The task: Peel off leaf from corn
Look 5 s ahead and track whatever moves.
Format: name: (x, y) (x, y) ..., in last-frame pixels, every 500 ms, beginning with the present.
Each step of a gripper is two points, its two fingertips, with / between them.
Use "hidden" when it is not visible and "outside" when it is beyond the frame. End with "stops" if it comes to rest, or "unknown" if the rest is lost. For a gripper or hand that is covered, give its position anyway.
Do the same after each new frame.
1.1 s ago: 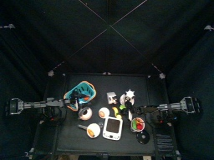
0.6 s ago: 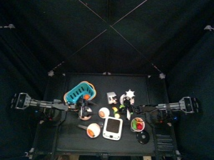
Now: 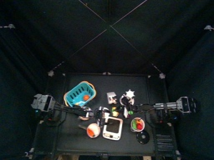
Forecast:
toy corn with green leaf: (115, 114) (115, 114) (115, 114) (116, 114) (115, 113) (113, 111) (112, 109) (111, 107) (109, 105) stops
robot's left gripper: (112, 114)/(111, 123) (113, 111)/(113, 119) (114, 112)/(114, 121) (115, 114)/(115, 122) (114, 114)/(113, 122) (107, 112)/(109, 119) (110, 113)/(111, 118) (110, 109)/(112, 113) (109, 107)/(112, 110) (107, 104)/(111, 107) (108, 103)/(112, 107)
robot's right gripper: (115, 110)/(115, 109) (115, 110)/(115, 109) (115, 110)/(115, 109) (115, 110)/(115, 109) (115, 110)/(115, 109) (115, 110)/(115, 109) (112, 106)/(112, 105) (111, 107)/(111, 106) (110, 104)/(110, 102) stops

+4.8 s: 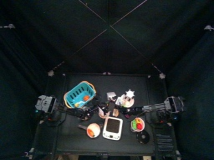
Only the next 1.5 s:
robot's right gripper: (108, 103)/(109, 102) (109, 103)/(109, 102) (109, 103)/(110, 102) (113, 103)/(114, 101)

